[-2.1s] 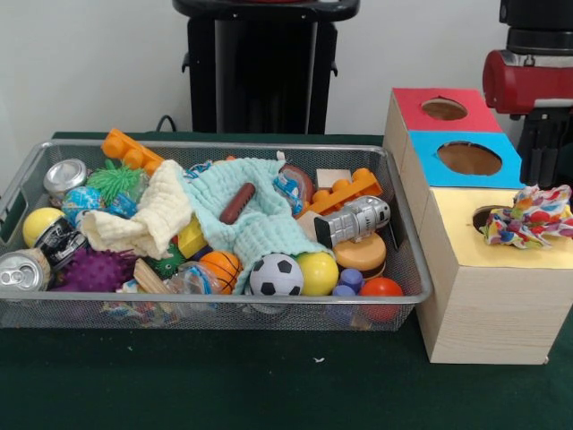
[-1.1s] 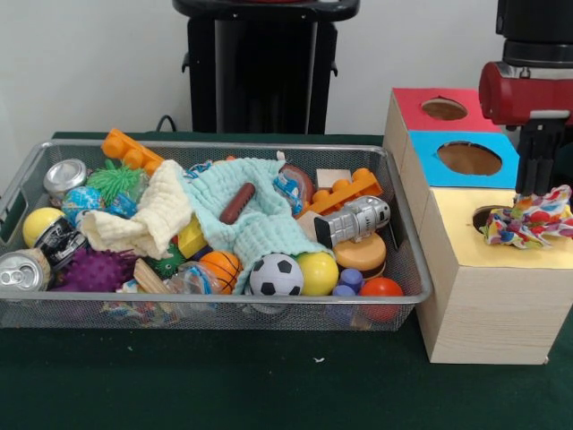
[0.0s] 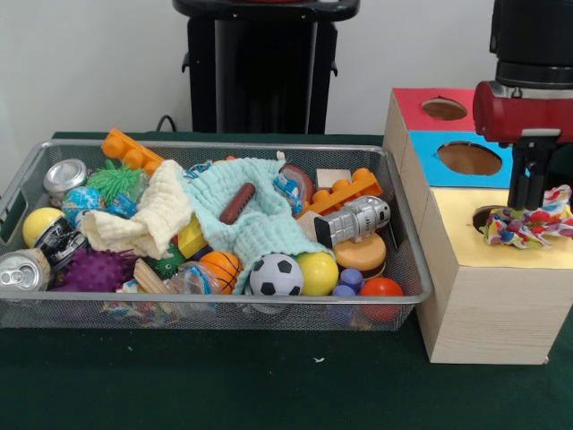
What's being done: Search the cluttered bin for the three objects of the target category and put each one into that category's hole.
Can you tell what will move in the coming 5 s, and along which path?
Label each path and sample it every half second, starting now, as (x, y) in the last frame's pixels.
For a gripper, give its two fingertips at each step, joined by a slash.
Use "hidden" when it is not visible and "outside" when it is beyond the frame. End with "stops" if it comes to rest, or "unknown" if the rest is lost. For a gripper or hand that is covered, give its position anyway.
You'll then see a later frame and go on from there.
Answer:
crumpled polka-dot paper: (530, 220) (531, 220) (531, 220) (529, 217) (522, 219) (514, 230) (514, 230) hidden hidden hidden hidden
gripper: (518, 207)/(518, 207) (523, 207)/(523, 207) (522, 207)/(522, 207) (507, 219)/(507, 219) (481, 238)/(481, 238) (479, 259)/(479, 259) (480, 236)/(480, 236) (499, 131)/(499, 131) (493, 100)/(493, 100) (430, 118)/(430, 118) (337, 137)/(337, 137)

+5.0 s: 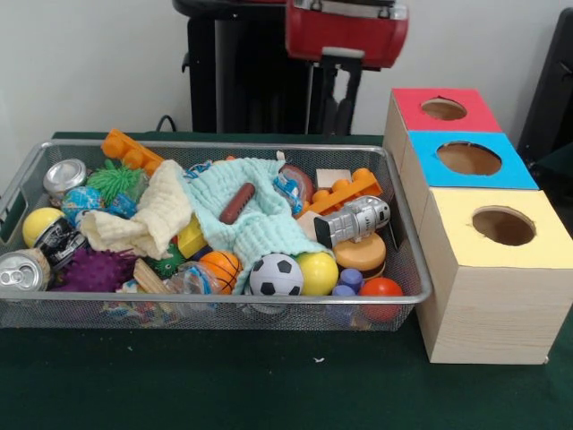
gripper: (329, 135)/(329, 135) (280, 107)/(280, 107) (266, 118)/(266, 118) (271, 123)/(271, 123) (255, 141)/(255, 141) (219, 174)/(219, 174) (170, 194)/(170, 194) (121, 214)/(121, 214) (123, 234)/(123, 234) (158, 244)/(119, 243) (165, 246)/(126, 246)

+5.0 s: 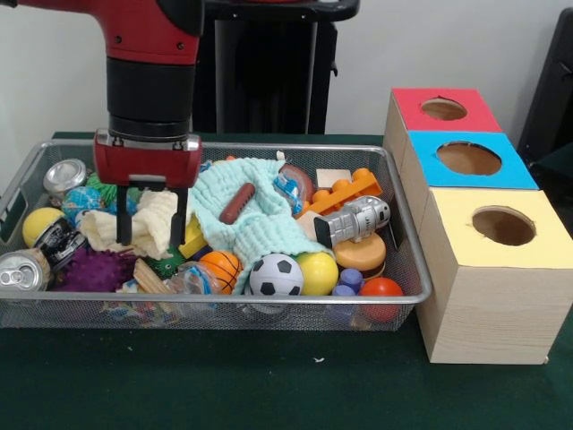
gripper: (165, 246)/(126, 246) (163, 244)/(123, 243) (149, 243)/(108, 242) (135, 243)/(94, 242) (104, 248)/(104, 248) (107, 262)/(107, 262) (135, 274)/(135, 274) (137, 276)/(137, 276) (124, 273)/(124, 273) (120, 272)/(120, 272) (129, 277)/(129, 277)

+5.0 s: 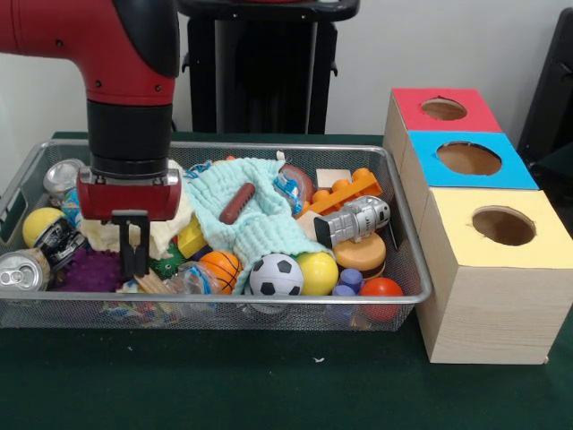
wooden block: (154, 286) (158, 284) (156, 285) (155, 285) (155, 285) (158, 283) (158, 283) (158, 283) (158, 283) (160, 282) (169, 278)
gripper: (131, 278)/(131, 278) (137, 281)/(137, 281) (130, 280)/(130, 280) (128, 280)/(128, 280) (121, 277)/(121, 277) (96, 268)/(96, 268) (79, 263)/(79, 263) (100, 273)/(100, 273) (111, 278)/(111, 278) (124, 282)/(124, 282) (152, 292)/(152, 292)

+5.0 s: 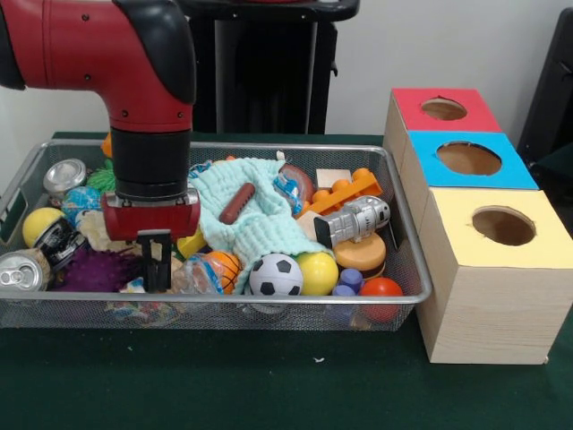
crumpled polka-dot paper: (141, 305) (140, 305) (139, 306) (134, 306) (134, 307) (133, 307) (133, 307) (129, 307) (125, 305) (124, 296) (124, 282)
wooden block: (170, 278) (170, 279) (167, 279) (164, 283) (163, 284) (161, 286) (163, 287) stops
gripper: (153, 292)/(153, 292) (155, 296)/(155, 296) (152, 297)/(148, 298) (165, 297)/(131, 302) (166, 298)/(132, 302) (162, 304)/(130, 308) (161, 304)/(131, 308) (128, 307)/(128, 307) (126, 305)/(126, 305) (116, 294)/(116, 294) (84, 253)/(84, 253)

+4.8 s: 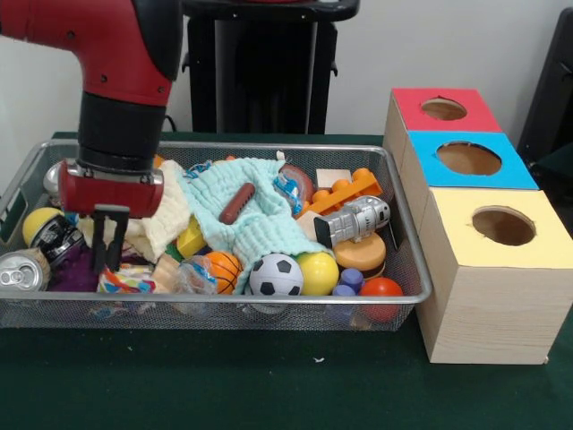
crumpled polka-dot paper: (124, 288) (124, 276) (130, 272) (137, 270) (144, 264) (147, 247) (161, 215) (210, 188) (265, 164) (341, 148) (414, 138)
wooden block: (167, 279) (165, 295) (164, 301) stops
crushed clear plastic bottle: (193, 283) (182, 286) (177, 287) stops
gripper: (103, 278)/(103, 278) (81, 246)/(81, 246) (100, 249)/(100, 249) (124, 244)/(124, 244) (149, 232)/(149, 232) (155, 207)/(155, 207) (159, 167)/(159, 167) (191, 139)/(191, 139) (250, 120)/(250, 120) (326, 100)/(326, 100) (408, 90)/(408, 90)

